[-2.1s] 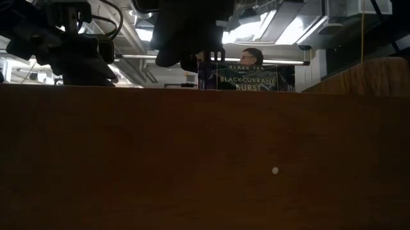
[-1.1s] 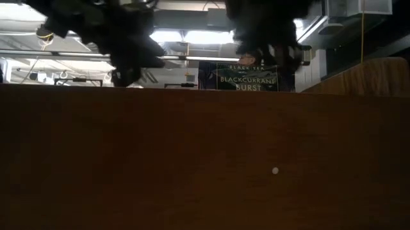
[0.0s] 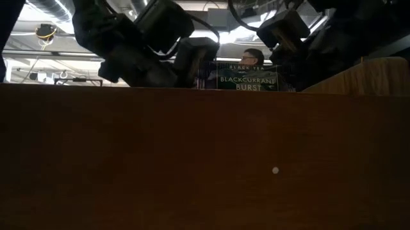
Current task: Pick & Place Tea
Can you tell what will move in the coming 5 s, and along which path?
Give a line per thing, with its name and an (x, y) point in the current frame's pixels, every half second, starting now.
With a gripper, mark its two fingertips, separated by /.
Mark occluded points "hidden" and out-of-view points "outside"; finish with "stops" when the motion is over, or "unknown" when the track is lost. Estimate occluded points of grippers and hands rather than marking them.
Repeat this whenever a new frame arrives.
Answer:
robot's left gripper: (225, 141)/(225, 141) (221, 151)/(221, 151) (229, 142)/(229, 141) (226, 146)/(226, 146) (240, 164)/(241, 164) (231, 176)/(231, 176) (233, 175)/(233, 175) (234, 174)/(234, 174) (211, 159)/(211, 159) (180, 109)/(180, 109) (163, 104)/(163, 103)
robot's right gripper: (272, 124)/(279, 131) (274, 130)/(282, 136) (279, 133)/(287, 139) (280, 133)/(288, 139) (279, 131)/(287, 138) (302, 133)/(312, 140) (284, 140)/(294, 148) (275, 147)/(278, 150) (278, 147)/(278, 147) (245, 92)/(245, 92) (226, 18)/(226, 18)

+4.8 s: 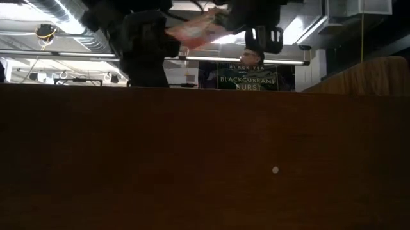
orange peach tea packet: (204, 29) (189, 18) (183, 43) (167, 42) (158, 42) (155, 31) (141, 1) hidden hidden hidden hidden
robot's left gripper: (169, 100)/(169, 100) (164, 80)/(164, 80) (165, 31)/(165, 25) (162, 33)/(159, 13) (155, 36)/(154, 30) (153, 25)/(153, 25) outside outside outside outside outside
robot's right gripper: (230, 28)/(230, 28) (221, 17)/(221, 17) (210, 42)/(210, 42) (184, 43)/(184, 43) (178, 45)/(179, 45) (186, 18)/(186, 20) outside outside outside outside outside

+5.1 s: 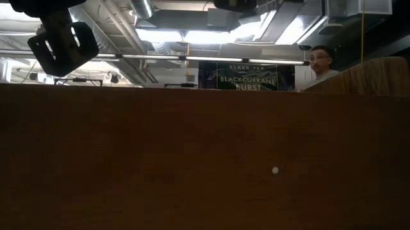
robot's left gripper: outside outside outside outside outside outside outside outside outside (183, 43)/(184, 33) (187, 81)/(187, 80)
robot's right gripper: outside outside outside outside outside (109, 26)/(109, 26) (121, 49)/(124, 53) (123, 40)/(138, 64) outside (245, 39)/(249, 52) (240, 102)/(248, 111)

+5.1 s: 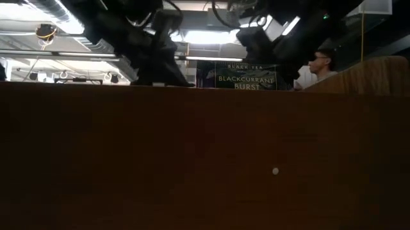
orange-red tea packet: hidden hidden hidden hidden hidden hidden hidden (173, 81) (167, 65) (165, 56) (166, 45)
robot's left gripper: (187, 87)/(187, 87) (187, 142)/(187, 142) (178, 162)/(178, 162) (177, 163)/(178, 163) (188, 157)/(188, 157) (187, 154)/(188, 153) (173, 100)/(173, 100) (164, 48)/(164, 47) (162, 49)/(163, 36) (161, 50)/(162, 35) (157, 45)/(157, 33)
robot's right gripper: (238, 104)/(245, 112) (234, 104)/(242, 112) (234, 113)/(242, 121) (223, 144)/(233, 152) (215, 148)/(225, 156) (216, 149)/(216, 150) (208, 136)/(208, 136) (190, 79)/(190, 79) (179, 50)/(179, 50) (185, 47)/(185, 47) (177, 38)/(177, 38)

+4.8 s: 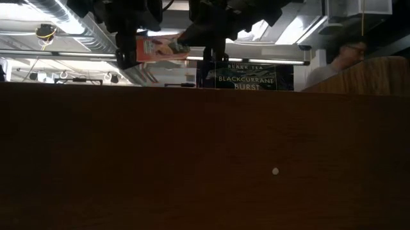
orange-red tea packet: (163, 48) (170, 41) (176, 38) (171, 37) (171, 39) (181, 13) hidden hidden hidden (109, 39) (116, 80)
robot's left gripper: (158, 46)/(158, 30) (157, 39)/(157, 39) (172, 33)/(172, 33) (164, 34)/(163, 34) (159, 39)/(159, 37) (130, 57)/(130, 44) (89, 90)/(88, 79) (57, 85)/(52, 72) (49, 84)/(43, 70) (39, 81)/(34, 66) (37, 80)/(32, 66)
robot's right gripper: (179, 41)/(179, 41) (177, 37)/(178, 39) (178, 25)/(179, 40) (180, 30)/(180, 37) (180, 31)/(180, 32) (194, 13)/(194, 13) outside outside outside (154, 27)/(154, 28) (165, 28)/(166, 40)

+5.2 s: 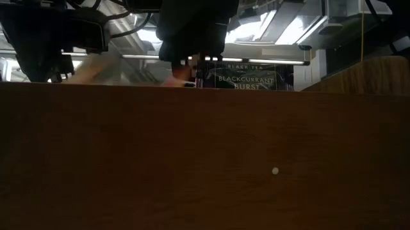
orange-red tea packet: (119, 96) (115, 123) stops
robot's left gripper: (37, 80)/(32, 66) (49, 79)/(44, 65) (107, 49)/(104, 34) (142, 52)/(141, 41) (203, 90)/(204, 89) (207, 112)/(207, 112) (202, 116)/(203, 116) (190, 125)/(193, 122) (181, 136)/(192, 126) (184, 152)/(197, 142) (194, 146)/(197, 144)
robot's right gripper: (162, 31)/(164, 49) (140, 26)/(145, 42) outside/(184, 12) (221, 58)/(223, 67) (234, 108)/(239, 114) (236, 123)/(236, 124) (240, 157)/(240, 158) (234, 164)/(234, 164) (233, 163)/(233, 163) (230, 161)/(231, 162) (230, 161)/(231, 162)

